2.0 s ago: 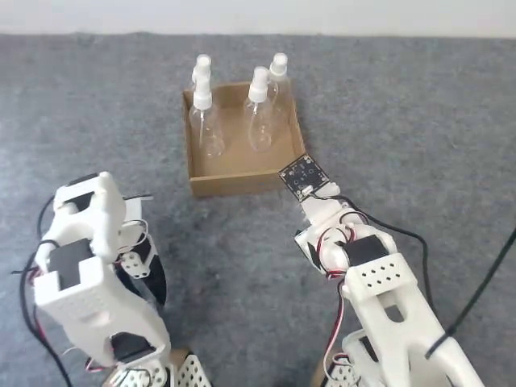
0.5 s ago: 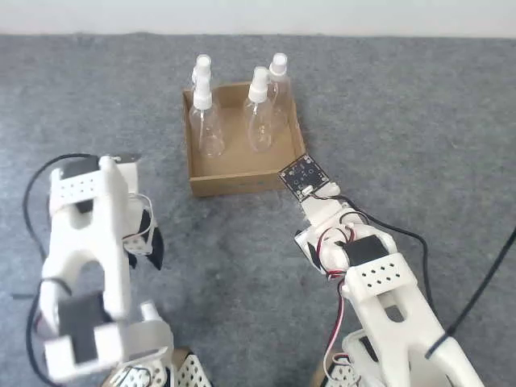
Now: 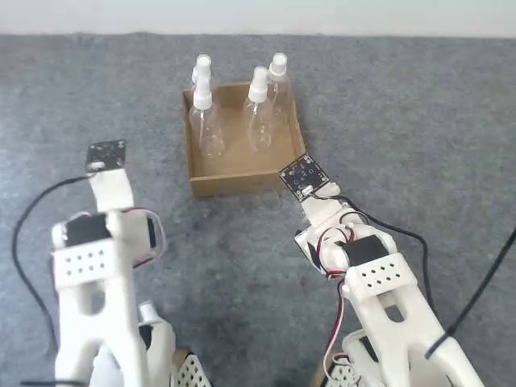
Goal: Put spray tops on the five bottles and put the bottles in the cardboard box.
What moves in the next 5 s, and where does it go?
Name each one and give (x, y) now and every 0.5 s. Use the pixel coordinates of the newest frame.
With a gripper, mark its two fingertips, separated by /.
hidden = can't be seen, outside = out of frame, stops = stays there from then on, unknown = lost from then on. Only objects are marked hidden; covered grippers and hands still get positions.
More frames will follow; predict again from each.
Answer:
white spray top with tube: (151, 318) hidden hidden hidden hidden hidden (90, 222) stops
left gripper: (121, 257)/(145, 255) (135, 235)/(153, 232) (143, 228)/(156, 225) (151, 221)/(160, 219) (152, 241)/(162, 239) (153, 247)/(164, 244) (153, 247)/(164, 244) (153, 247)/(164, 245) (153, 247)/(164, 245) (142, 233)/(152, 231) (128, 215)/(136, 213)

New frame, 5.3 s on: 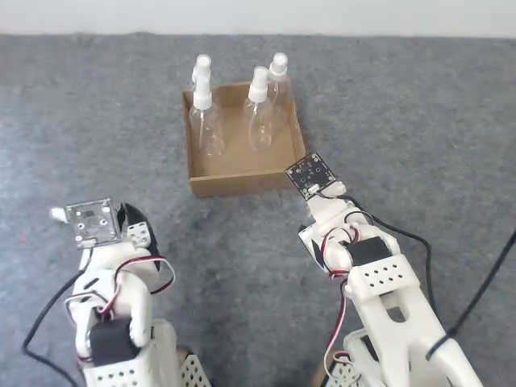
left gripper: (120, 205)/(127, 202) (110, 198)/(117, 196) (100, 192)/(107, 190) (92, 189)/(100, 187) (91, 206)/(105, 198) (81, 210)/(102, 200) (66, 211)/(95, 195) (56, 218)/(88, 198) (56, 226)/(87, 203) (58, 230)/(81, 209) (60, 226)/(70, 211)

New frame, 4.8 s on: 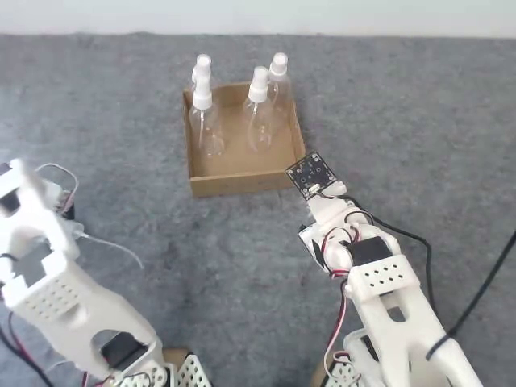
white spray top with tube: (87, 237) (81, 218) (97, 191) (129, 163) (166, 150) (204, 138) (227, 135) (238, 140) (233, 138) (226, 134) (244, 152)
clear plastic bottle: hidden hidden hidden hidden hidden (326, 213) (313, 217) (297, 222) (292, 223) stops
left gripper: (63, 235)/(73, 219) (55, 213)/(65, 198) (73, 181)/(84, 168) (107, 145)/(119, 136) (142, 127)/(155, 118) (176, 109)/(191, 99) (200, 100)/(215, 90) (215, 102)/(231, 94) (210, 99)/(226, 91) (199, 94)/(214, 86) (220, 112)/(236, 104)
right gripper: (302, 225)/(339, 209) (302, 225)/(339, 209) (303, 224)/(340, 208) (305, 222)/(342, 206) (304, 216)/(342, 201) (302, 210)/(341, 196) (287, 213)/(325, 198) (270, 218)/(307, 200) (264, 219)/(301, 200) stops

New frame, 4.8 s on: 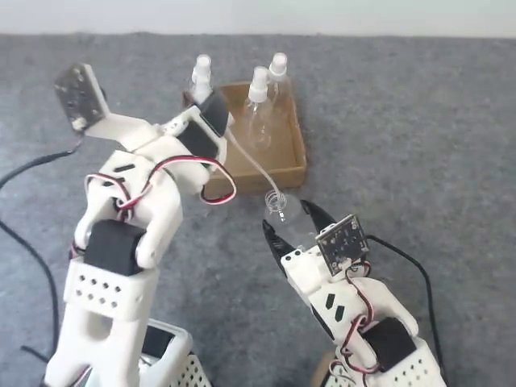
white spray top with tube: (235, 141) (257, 169) (271, 193) (293, 202) (297, 202) (302, 187) (306, 183) (313, 179) (318, 174) (321, 153) (317, 118)
clear plastic bottle: (291, 223) (291, 223) (292, 223) (304, 220) (306, 221) (304, 218) (307, 214) (313, 208) (318, 203) (319, 183) (312, 150)
left gripper: (207, 102)/(223, 94) (240, 127)/(257, 119) (252, 145)/(272, 142) (279, 167)/(300, 168) (282, 169)/(306, 173) (283, 192)/(332, 211) (256, 186)/(313, 203) (216, 177)/(255, 184) (199, 173)/(208, 175) (205, 171)/(224, 176) (205, 172)/(250, 182)
right gripper: (263, 219)/(301, 200) (263, 219)/(301, 200) (264, 220)/(301, 200) (276, 218)/(312, 198) (280, 214)/(314, 197) (280, 203)/(321, 192) (284, 197)/(324, 189) (290, 190)/(331, 184) (295, 183)/(336, 178) (297, 163)/(340, 159) (290, 132)/(335, 134)

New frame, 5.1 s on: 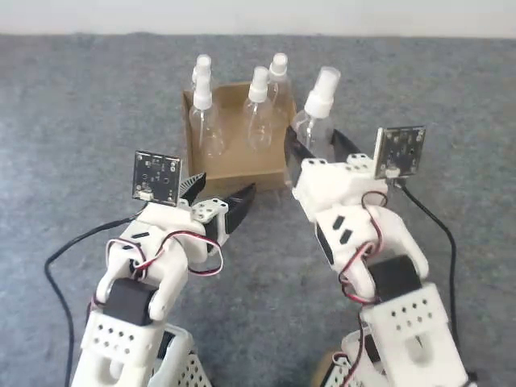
white spray top with tube: (316, 110) (290, 121) (270, 130) (277, 136) (284, 142) (292, 126) (282, 123) (286, 124) (281, 127) (284, 126) (289, 127)
clear plastic bottle: (310, 143) (284, 152) (264, 158) (267, 155) (271, 152) (282, 138) (275, 144) (279, 145) (277, 147) (280, 147) (283, 147)
left gripper: (206, 173)/(256, 183) (212, 175)/(261, 190) (211, 176)/(261, 193) (183, 173)/(235, 182) (156, 171)/(210, 171) (131, 170)/(186, 163) (110, 170)/(164, 156) (106, 171)/(158, 153) stops
right gripper: (289, 126)/(334, 129) (263, 135)/(308, 134) (243, 142)/(288, 139) (249, 144)/(294, 140) (255, 146)/(299, 141) (265, 128)/(310, 125) (261, 127)/(303, 124) (267, 129)/(306, 125) (264, 135)/(300, 131) (265, 135)/(301, 131) (268, 138)/(303, 133)

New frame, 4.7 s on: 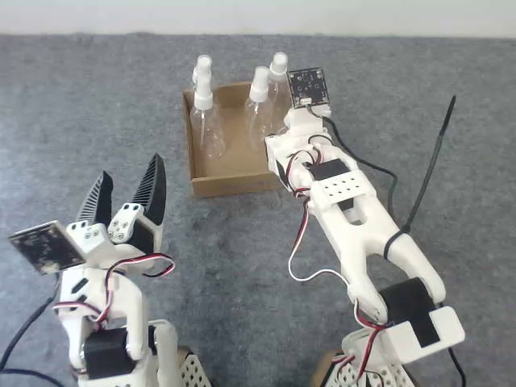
left gripper: (106, 171)/(158, 153) (106, 171)/(158, 153) (106, 171)/(158, 153) (106, 171)/(158, 153) (106, 171)/(157, 154) (106, 166)/(122, 160) (139, 164)/(145, 164) (151, 160)/(157, 160) (154, 161)/(160, 162) (162, 168)/(167, 169) (165, 178)/(170, 178)
right gripper: (268, 136)/(302, 131) (268, 139)/(303, 134) (267, 145)/(304, 138) (266, 148)/(305, 140) (270, 148)/(302, 143) (277, 148)/(289, 146) (282, 160)/(291, 159) (300, 157)/(308, 156) (336, 154)/(344, 153) (366, 161)/(373, 163) (361, 197)/(369, 199)

